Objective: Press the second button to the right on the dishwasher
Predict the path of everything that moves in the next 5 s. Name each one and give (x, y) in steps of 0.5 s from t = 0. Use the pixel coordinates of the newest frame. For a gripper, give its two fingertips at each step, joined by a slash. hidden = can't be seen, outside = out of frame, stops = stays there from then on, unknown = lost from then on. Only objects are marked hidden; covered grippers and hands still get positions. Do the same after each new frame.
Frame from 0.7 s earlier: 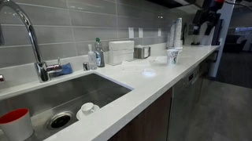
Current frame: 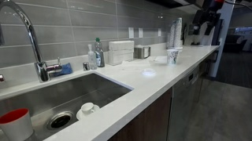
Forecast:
gripper: (206, 35)/(195, 35) (206, 35)/(195, 35) (206, 36)/(196, 35) (209, 48)/(200, 45) (210, 61)/(201, 57) (211, 65)/(206, 62) (206, 64)/(206, 64) (204, 69)/(204, 69) (204, 69)/(204, 69) (203, 74)/(203, 74) (199, 74)/(199, 74)

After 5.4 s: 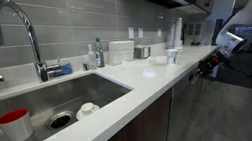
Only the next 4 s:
gripper: (197, 74)/(197, 74) (195, 74)/(195, 74) (195, 74)/(195, 74) (195, 74)/(195, 74) (195, 74)/(195, 74) (197, 72)/(197, 72) (204, 68)/(203, 67) (217, 66)/(210, 60) (224, 58)/(215, 52)

